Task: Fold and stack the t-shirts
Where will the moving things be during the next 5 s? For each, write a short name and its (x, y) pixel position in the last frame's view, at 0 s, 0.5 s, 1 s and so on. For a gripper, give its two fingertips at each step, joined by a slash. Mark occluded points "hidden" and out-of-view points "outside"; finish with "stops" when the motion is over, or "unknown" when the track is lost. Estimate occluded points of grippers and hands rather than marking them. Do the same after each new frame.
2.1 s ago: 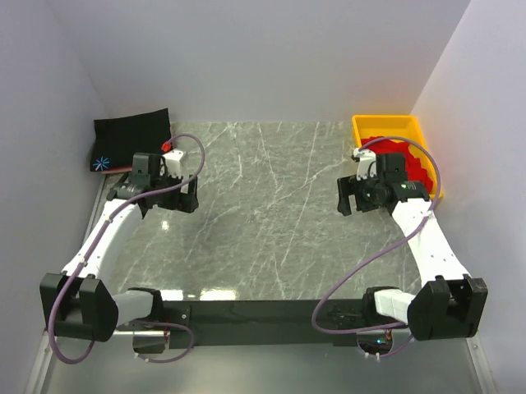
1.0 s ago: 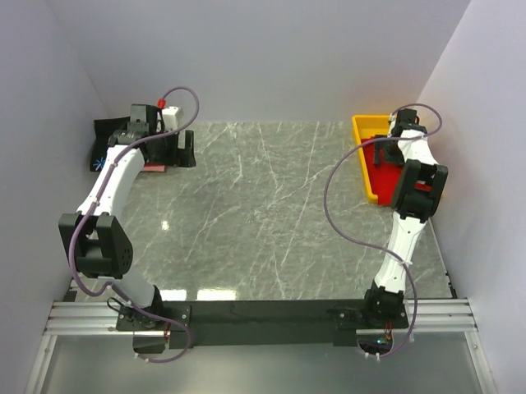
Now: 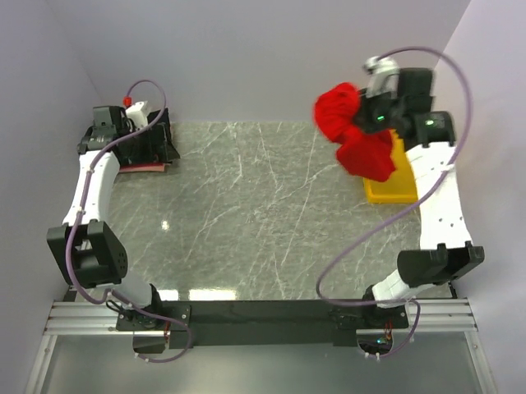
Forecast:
red t-shirt: (357, 135) (278, 203) (273, 232) (273, 232) (271, 227) (267, 207) (258, 205) (248, 216) (257, 181) (263, 178) (257, 167)
robot's left gripper: (156, 158)/(179, 156) (153, 164)/(176, 166) (197, 198)/(212, 212) (263, 196)/(271, 215) (278, 214)/(280, 217) (227, 162)/(227, 162) (195, 219)/(195, 219) (177, 207)/(177, 207) (170, 163)/(170, 163) (157, 137)/(157, 137) (154, 145)/(154, 145)
robot's right gripper: (353, 120)/(354, 120) (276, 195)/(277, 193) (293, 202)/(304, 194) (308, 235)/(320, 234) (307, 239)/(307, 239) (325, 194)/(325, 194) (343, 228)/(343, 228) (351, 218)/(351, 218) (366, 176)/(366, 176) (383, 168)/(383, 168) (378, 171)/(378, 171)

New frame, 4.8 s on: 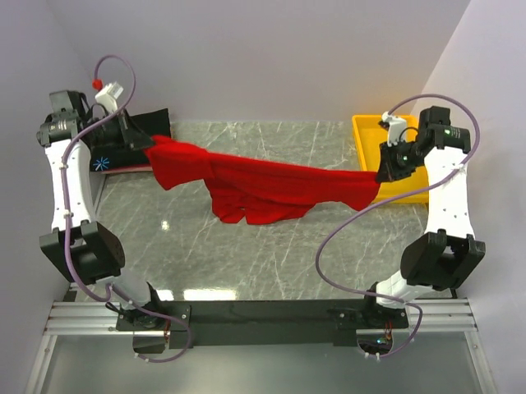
red t-shirt: (259, 181) (253, 146) (258, 150) (256, 171) (256, 180) (256, 181) (261, 181) (268, 182) (272, 181) stops
robot's left gripper: (154, 141)/(154, 141) (149, 89)/(149, 89) (148, 97)/(148, 97) (162, 186)/(162, 186) (167, 172)/(171, 172) (170, 172)/(182, 171) (199, 198)/(204, 199) (189, 207)/(196, 207) (197, 173)/(205, 172) (192, 183)/(201, 181) (198, 201)/(203, 199)
robot's right gripper: (377, 180)/(377, 180) (377, 119)/(377, 119) (382, 130)/(382, 130) (345, 225)/(345, 225) (328, 227)/(334, 221) (302, 178)/(305, 176) (317, 179)/(320, 178) (319, 185)/(322, 183) (300, 200)/(306, 195) (301, 243)/(306, 236) (296, 249)/(301, 242)

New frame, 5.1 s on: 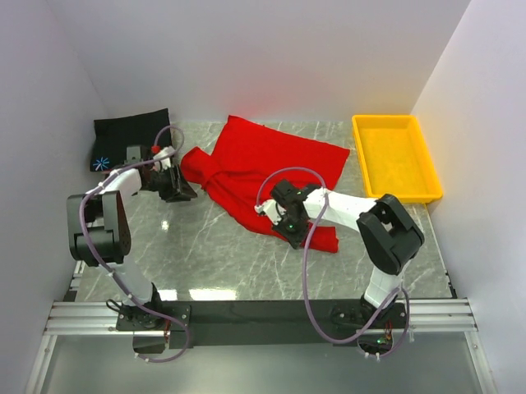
red t-shirt: (273, 181) (273, 181) (272, 181) (265, 183) (277, 183) (282, 181) (282, 181) (282, 181) (267, 212) (258, 216) (257, 217)
robot's left gripper: (191, 198)/(197, 195) (185, 183)/(197, 176) (207, 185)/(213, 181) (190, 179)/(190, 179) (233, 147)/(243, 147) (221, 166)/(230, 164) (250, 185)/(259, 182) (252, 195)/(252, 195) (178, 220)/(178, 220) (152, 218)/(164, 218) (182, 180)/(195, 181)
robot's right gripper: (294, 247)/(295, 247) (289, 245)/(289, 245) (296, 246)/(298, 243) (285, 247)/(285, 247) (307, 234)/(308, 233) (312, 184)/(312, 184) (309, 185)/(310, 184) (314, 191)/(314, 191) (322, 245)/(322, 245) (315, 219)/(317, 217) (285, 173)/(289, 172)

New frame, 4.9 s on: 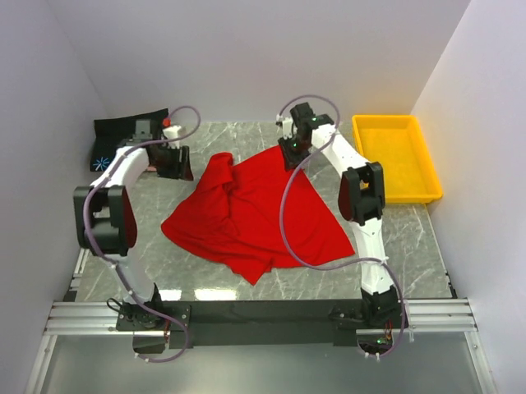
red t-shirt: (257, 217) (257, 217) (264, 226) (268, 235) (268, 235) (268, 234) (272, 239) stops
robot's left gripper: (179, 177)/(192, 178) (181, 187)/(194, 187) (186, 201)/(194, 201) (166, 200)/(178, 199) (197, 162)/(210, 162) (211, 162)/(211, 162) (261, 214)/(263, 216) (217, 166)/(226, 172) (208, 193)/(217, 196) (200, 200)/(200, 200) (187, 225)/(192, 227)
robot's right gripper: (286, 170)/(289, 169) (288, 177)/(288, 177) (315, 206)/(315, 206) (340, 213)/(340, 213) (330, 205)/(332, 205) (330, 204)/(331, 204) (330, 202)/(332, 202) (327, 201)/(328, 201) (320, 202)/(321, 202) (324, 206)/(324, 206) (327, 206)/(327, 206)

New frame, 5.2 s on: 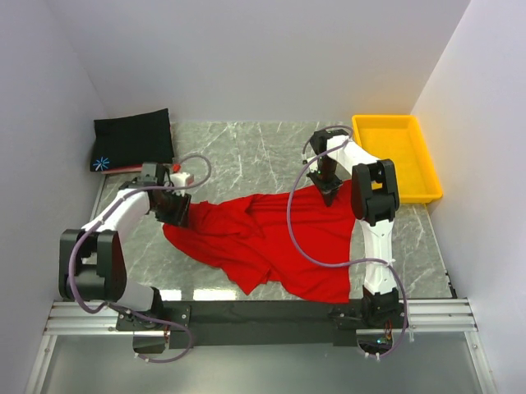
red t-shirt: (275, 240) (275, 240) (275, 240) (275, 240) (275, 240) (275, 240) (275, 240) (270, 228) (268, 222) (267, 220) (267, 216)
robot's left gripper: (180, 223)/(188, 226) (203, 196)/(213, 200) (201, 204)/(201, 204) (175, 199)/(175, 199) (194, 184)/(203, 190) (257, 220)/(258, 236) (255, 226)/(255, 226) (226, 152)/(226, 152) (165, 141)/(178, 143) (196, 173)/(205, 175) (182, 180)/(184, 180)
robot's right gripper: (328, 206)/(328, 206) (328, 206)/(328, 206) (329, 206)/(329, 206) (329, 206)/(329, 206) (324, 205)/(326, 204) (330, 204)/(332, 203) (331, 206)/(332, 205) (331, 206)/(332, 205) (332, 205)/(333, 205) (338, 203)/(338, 203) (337, 185)/(337, 185)

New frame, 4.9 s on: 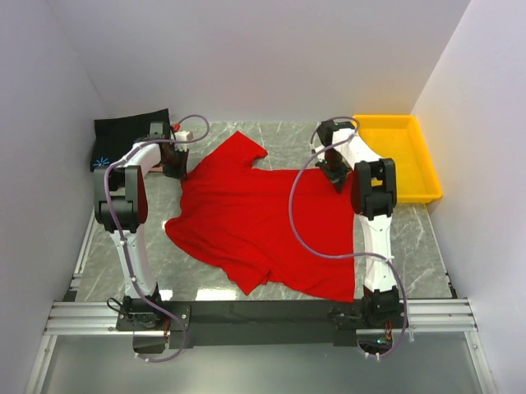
red t-shirt: (266, 218) (270, 210) (270, 210) (268, 205) (265, 200) stops
robot's left gripper: (187, 180)/(187, 180) (178, 168)/(186, 169) (215, 169)/(216, 170) (216, 160)/(217, 161) (197, 144)/(209, 147) (223, 209)/(226, 220) (230, 238)/(228, 252) (234, 240)/(233, 246) (231, 240)/(230, 246) (234, 243)/(233, 248) (229, 250)/(229, 250)
robot's right gripper: (338, 192)/(338, 192) (331, 173)/(333, 172) (329, 196)/(329, 196) (329, 207)/(329, 207) (325, 194)/(325, 194) (324, 211)/(324, 211) (321, 215)/(321, 215) stops

